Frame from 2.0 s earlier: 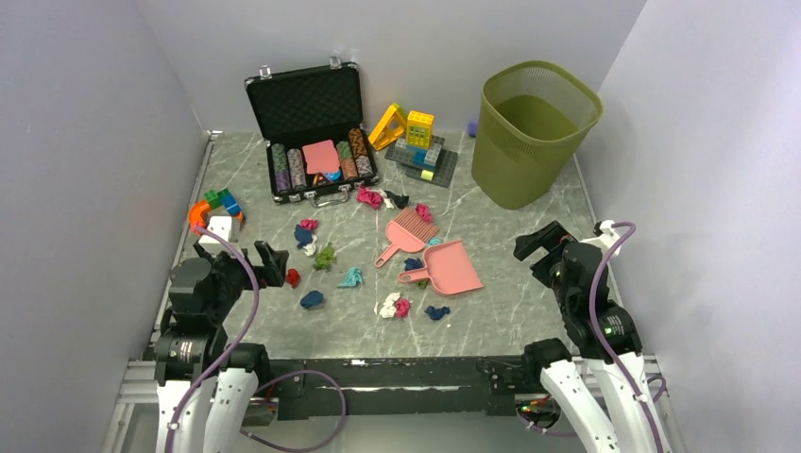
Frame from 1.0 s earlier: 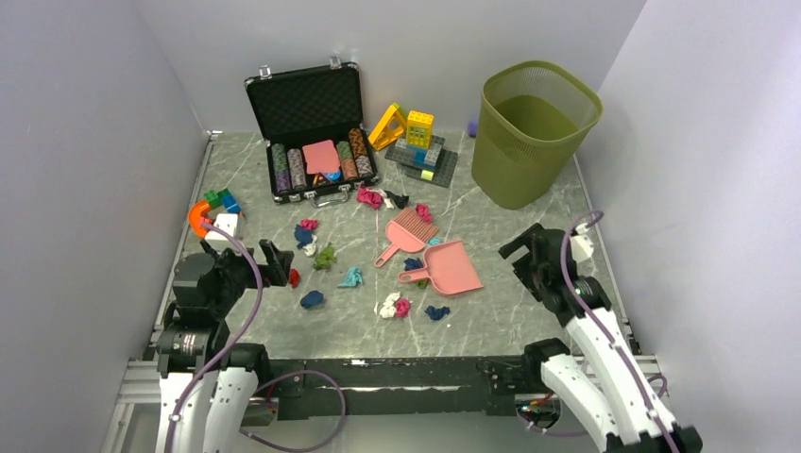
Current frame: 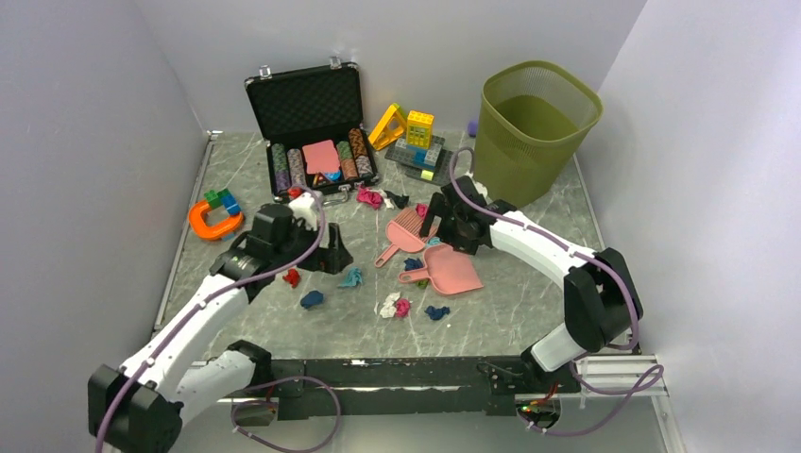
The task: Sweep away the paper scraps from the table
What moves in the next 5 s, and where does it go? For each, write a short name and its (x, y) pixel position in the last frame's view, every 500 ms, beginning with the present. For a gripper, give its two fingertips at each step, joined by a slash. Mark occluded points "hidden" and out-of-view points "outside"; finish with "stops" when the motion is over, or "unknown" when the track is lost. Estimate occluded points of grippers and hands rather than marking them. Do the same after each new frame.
pink hand brush: (408, 234) (408, 234) (410, 235) (407, 235) (389, 240) (388, 239) (387, 237) (387, 236) (390, 234) (388, 241) (386, 241)
magenta paper scrap: (423, 213) (423, 213) hidden (417, 215) (415, 191) stops
robot's left gripper: (321, 251)/(351, 258) (365, 241)/(387, 254) (380, 248)/(393, 258) (390, 251)/(393, 253) (382, 233)/(382, 233) (363, 238)/(379, 249) (354, 242)/(370, 251) (370, 246)/(373, 247) (371, 244)/(374, 246) (380, 238)/(381, 239) (362, 233)/(380, 244)
robot's right gripper: (421, 234)/(453, 247) (433, 221)/(467, 229) (453, 223)/(487, 234) (455, 227)/(489, 238) (436, 231)/(467, 236) (430, 225)/(458, 229) (434, 227)/(461, 232) (436, 227)/(463, 234) (438, 226)/(465, 235) (422, 230)/(443, 240) (419, 232)/(441, 240)

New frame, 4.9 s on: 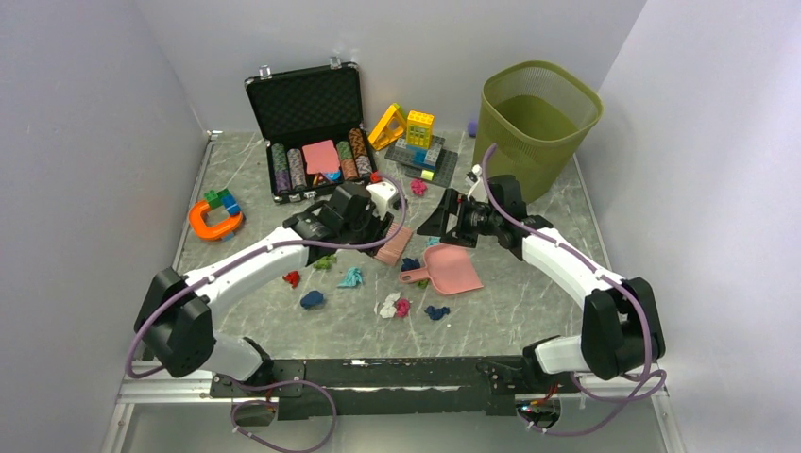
pink hand brush: (387, 241) (382, 238) (393, 239) (400, 238) (404, 238) (404, 238) (403, 240) (397, 242) (392, 242) stops
dark blue paper scrap: (411, 264) (411, 264) (414, 264) (418, 263) (421, 263) (421, 263) (422, 261) (425, 256) stops
robot's left gripper: (371, 233)/(383, 242) (342, 234)/(367, 240) (371, 243)/(392, 246) (383, 236)/(403, 241) (359, 215)/(375, 234) (360, 224)/(370, 242) (375, 235)/(377, 239) (367, 246)/(369, 248) (363, 258)/(365, 260) (360, 253)/(371, 264) (367, 254)/(371, 258)
robot's right gripper: (418, 231)/(439, 240) (422, 230)/(445, 238) (424, 232)/(448, 239) (429, 229)/(453, 238) (431, 231)/(455, 240) (432, 230)/(457, 238) (432, 232)/(456, 241) (432, 234)/(457, 242) (426, 236)/(449, 248) (425, 231)/(447, 242) (427, 230)/(449, 241)

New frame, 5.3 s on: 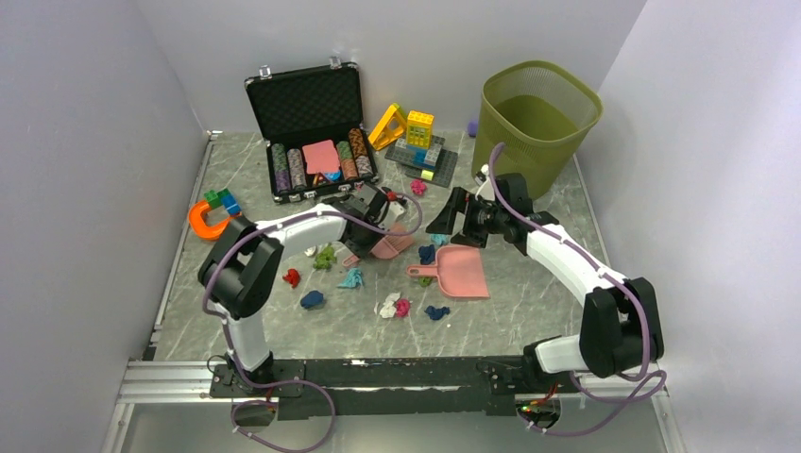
pink hand brush: (386, 244) (379, 237) (372, 242) (372, 242) (372, 242) (375, 232) (383, 220) (395, 217) (409, 202) (421, 179) (423, 177)
robot's left gripper: (361, 251)/(365, 255) (361, 237)/(364, 240) (351, 231)/(366, 241) (340, 245)/(356, 257) (355, 249)/(355, 249) (357, 234)/(358, 235) (369, 237)/(370, 238) (361, 230)/(385, 245) (353, 211)/(372, 213) (377, 199)/(379, 199) (385, 195)/(386, 194)
robot's right gripper: (427, 229)/(450, 239) (418, 227)/(439, 239) (407, 226)/(426, 241) (407, 223)/(426, 237) (408, 223)/(427, 237) (400, 228)/(419, 243) (383, 228)/(402, 241) (392, 233)/(393, 233) (416, 215)/(417, 215) (419, 197)/(420, 197) (419, 194)/(420, 194)

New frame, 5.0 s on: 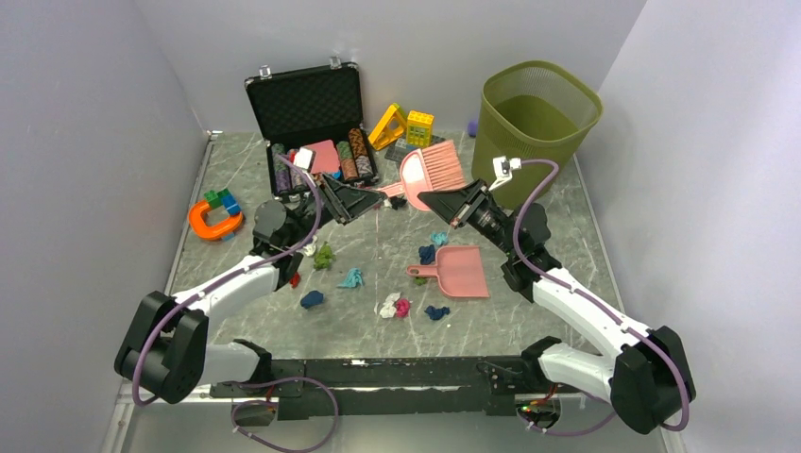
pink hand brush: (423, 176) (422, 178) (413, 180) (348, 199) (305, 218) (292, 221) (288, 222) (292, 222) (309, 225) (345, 219) (402, 199)
pink dustpan: (456, 272) (456, 272) (456, 272) (456, 272) (456, 272) (456, 272) (457, 269) (461, 257) (465, 237) (469, 231) (475, 241)
small light blue paper scrap: (439, 239) (439, 239) (439, 239) (439, 239) (439, 239) hidden hidden (422, 230) stops
robot's left gripper: (385, 194)/(386, 194) (388, 192)/(388, 190) (388, 192)/(388, 192) (321, 205)/(322, 205) (289, 227)/(290, 226) (280, 228)/(281, 228) (277, 229)/(278, 229) (276, 230)/(277, 229) (284, 230)/(286, 230) (323, 224)/(325, 224) (387, 193)/(388, 192)
robot's right gripper: (419, 194)/(420, 194) (417, 196)/(418, 196) (412, 199)/(423, 200) (433, 231)/(456, 250) (429, 262)/(451, 291) (413, 260)/(427, 290) (422, 263)/(427, 277) (437, 258)/(441, 267) (456, 256)/(466, 258) (464, 271)/(474, 272) (473, 270)/(482, 272)

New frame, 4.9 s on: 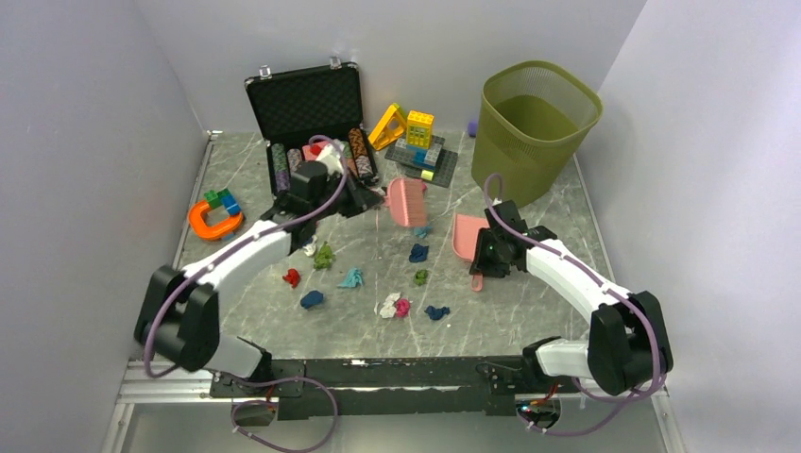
pink hand brush: (400, 201) (413, 182) (372, 207) (347, 199) (346, 211) (335, 221) (346, 223) (340, 220) (342, 222) (386, 250) (408, 269)
pink dustpan: (474, 243) (482, 233) (483, 233) (482, 232) (480, 236) (474, 252) (472, 257) (472, 256) (474, 255) (494, 243) (516, 232)
large magenta paper scrap: hidden (369, 196) (358, 209) (360, 228) (358, 236) (344, 257) stops
black paper scrap: hidden (394, 199) (368, 224) (343, 231) (339, 236) (328, 252) (328, 252) (328, 252) (328, 252) (328, 252) hidden
small white paper scrap: hidden hidden hidden (333, 223) (332, 227) (329, 239) (331, 237) (329, 238) hidden (329, 238) hidden
magenta paper scrap: (418, 188) hidden hidden (363, 200) (361, 208) (357, 233) hidden (357, 233) (357, 233) hidden hidden
twisted dark blue paper scrap: (437, 312) (437, 312) (437, 312) (437, 312) (437, 312) (437, 312) (437, 312) (437, 312) (437, 312) (437, 312) (413, 302)
round magenta paper scrap: (403, 307) (403, 307) (403, 307) (403, 307) (403, 307) (403, 307) (403, 307) (403, 307) (403, 307) (403, 307) (386, 300)
robot's left gripper: (381, 198)/(382, 198) (396, 180)/(397, 179) (360, 201)/(361, 200) (333, 189)/(334, 188) (336, 202)/(337, 202) (325, 214)/(326, 213) (331, 217)/(333, 217) (323, 217)/(324, 217) (320, 219)/(321, 220) (362, 235)/(363, 236) (426, 274)/(427, 274)
robot's right gripper: (472, 271)/(481, 273) (479, 263)/(489, 265) (480, 262)/(489, 265) (478, 260)/(487, 263) (479, 262)/(488, 265) (472, 280)/(481, 281) (470, 274)/(490, 277) (472, 272)/(487, 275) (475, 276)/(485, 278) (481, 268)/(488, 270) (515, 259)/(523, 262)

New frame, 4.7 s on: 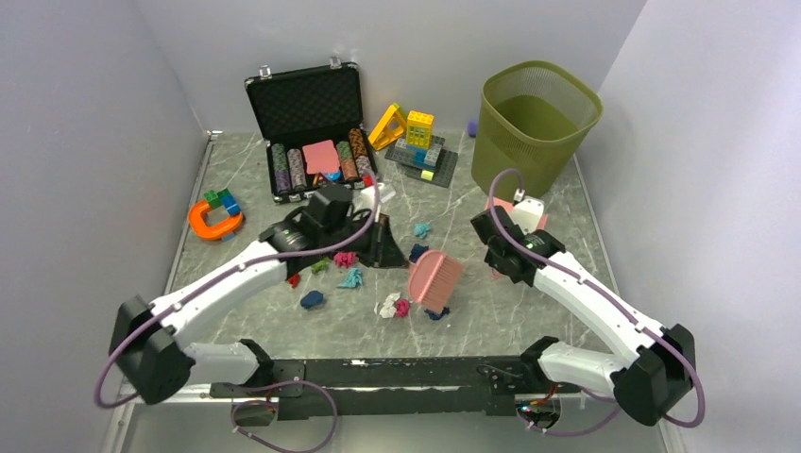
pink hand brush: (428, 278) (390, 262) (352, 245) (353, 239) (345, 231) (333, 218) (264, 213) (267, 210) (293, 210) (333, 228) (328, 225)
pink dustpan: (513, 230) (519, 233) (526, 236) (519, 236) (512, 235) (492, 241) (417, 295) (409, 350) (393, 329) (377, 309) (377, 290)
large magenta paper scrap: (344, 259) (342, 258) (340, 258) (333, 248) (325, 239) (314, 233) (314, 233) (314, 233) (314, 233) (349, 244) (350, 254)
small white paper scrap: hidden hidden (328, 243) (323, 237) (318, 231) (318, 222) (307, 226) (307, 226) (307, 226) hidden hidden
small light blue paper scrap: (422, 230) (422, 230) (422, 230) hidden hidden hidden (343, 224) (343, 224) (343, 224) (350, 226) (378, 228)
dark blue paper scrap: (418, 253) (418, 253) (418, 253) (400, 256) (380, 259) (369, 259) (369, 259) (369, 259) (369, 259) hidden hidden
small green paper scrap: hidden hidden (374, 243) (360, 243) (343, 243) (328, 246) (333, 241) (333, 241) (333, 242) (364, 245) (371, 236)
twisted dark blue paper scrap: (437, 312) (391, 293) (346, 274) (348, 273) (349, 271) (349, 270) (349, 270) (349, 270) (349, 270) hidden hidden
round magenta paper scrap: (403, 307) (372, 294) (341, 282) (340, 282) (340, 282) (340, 282) (340, 282) (340, 282) (340, 282) (343, 289) (354, 285)
large white paper scrap: (389, 305) (375, 307) (361, 309) (360, 309) (360, 309) (360, 309) (360, 309) (360, 309) (360, 309) (352, 299) (367, 293)
light blue paper scrap: (352, 278) (339, 275) (327, 273) (327, 273) (327, 273) (327, 273) (327, 273) (327, 273) (327, 273) (329, 289) (333, 293)
green paper scrap: (318, 263) (318, 263) (318, 263) (317, 263) (315, 263) (314, 263) (314, 263) (314, 263) (314, 263) (320, 285) (322, 280)
crumpled dark blue paper scrap: hidden hidden (303, 235) (301, 235) (298, 235) (285, 241) (285, 241) (285, 241) (286, 242) (318, 264) (337, 270)
small magenta paper scrap: hidden hidden hidden hidden hidden (297, 225) (297, 225) (297, 225) (297, 225) (332, 249) (344, 257)
white paper scrap: hidden hidden (308, 248) (307, 248) (305, 249) (299, 247) (299, 247) (299, 247) (299, 247) (334, 265) hidden
robot's left gripper: (407, 262)/(408, 263) (420, 282)/(421, 282) (347, 236)/(348, 236) (416, 207)/(417, 207) (403, 215)/(404, 214) (325, 208)/(326, 207) (265, 194)/(266, 194) (275, 197)/(276, 198) (304, 198)/(305, 198) (338, 218)/(339, 219) (336, 215)/(337, 215)
robot's right gripper: (499, 255)/(507, 257) (516, 259)/(524, 262) (511, 262)/(519, 266) (509, 261)/(517, 265) (504, 261)/(512, 264) (489, 266)/(497, 268) (439, 314)/(445, 310) (437, 359)/(442, 352) (422, 337)/(427, 330) (406, 316)/(410, 309) (395, 295)/(400, 289)

